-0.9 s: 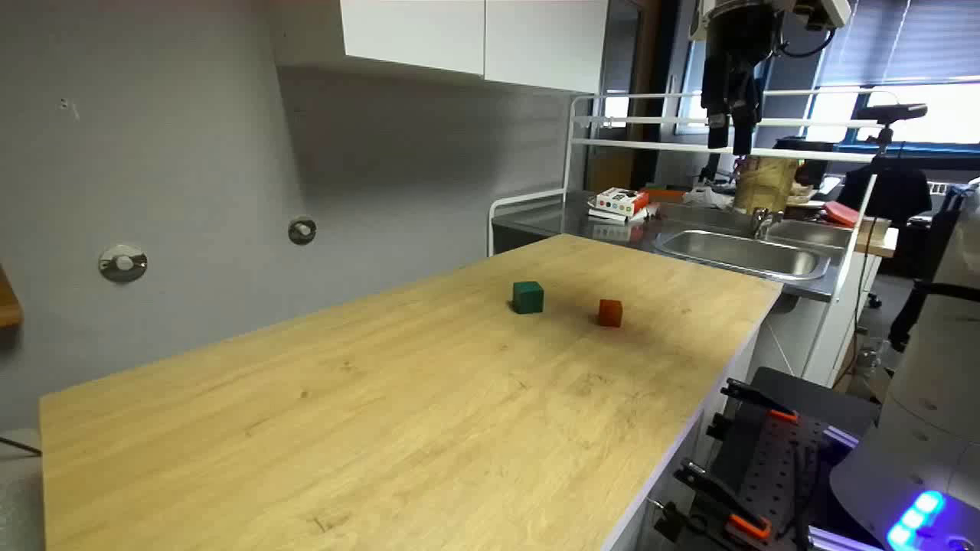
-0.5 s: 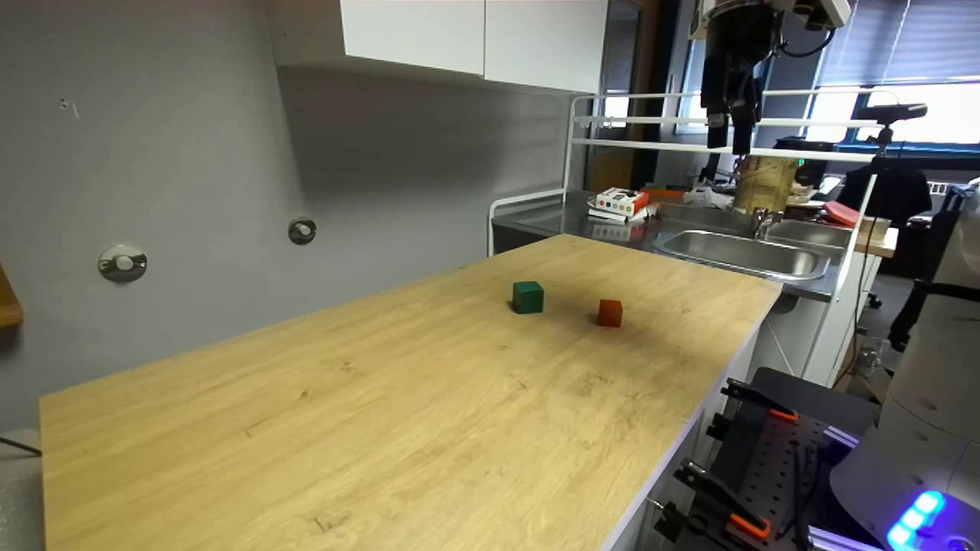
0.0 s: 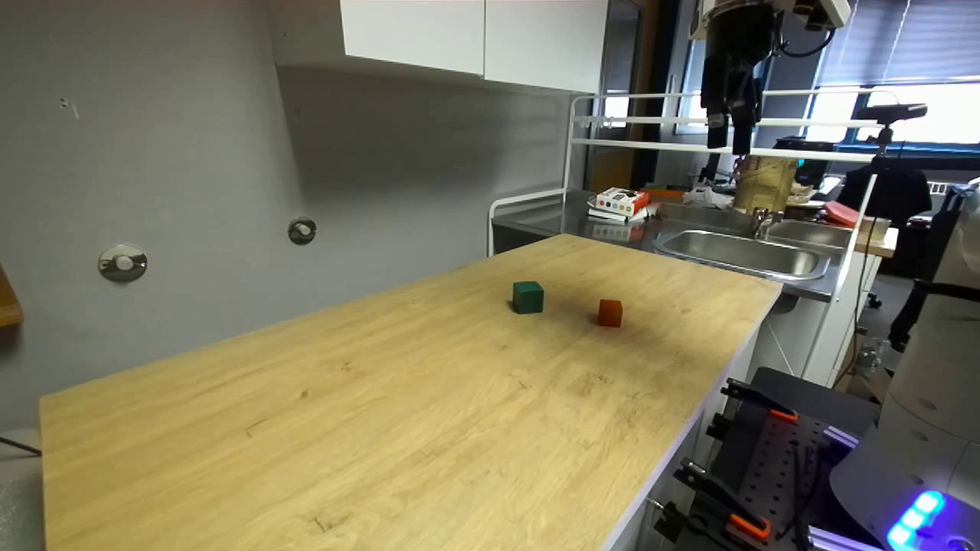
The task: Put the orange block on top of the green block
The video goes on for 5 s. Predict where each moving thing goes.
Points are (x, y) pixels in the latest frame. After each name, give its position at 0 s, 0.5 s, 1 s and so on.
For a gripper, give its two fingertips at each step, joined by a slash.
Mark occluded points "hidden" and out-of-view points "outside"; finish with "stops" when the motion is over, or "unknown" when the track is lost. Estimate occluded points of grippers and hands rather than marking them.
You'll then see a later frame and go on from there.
orange block: (609, 312) (609, 312) (609, 312) (609, 312) (609, 312) (608, 312) (599, 307) (580, 290) (560, 272) (544, 274) (530, 275)
gripper: (740, 154)/(718, 147) (720, 163)/(695, 158) (672, 211)/(643, 211) (656, 264)/(623, 268) (645, 303)/(611, 309) (619, 313)/(591, 319) (602, 305)/(586, 309) (596, 296)/(581, 299) (563, 271)/(548, 274) (540, 262)/(525, 266) (532, 273)/(517, 277)

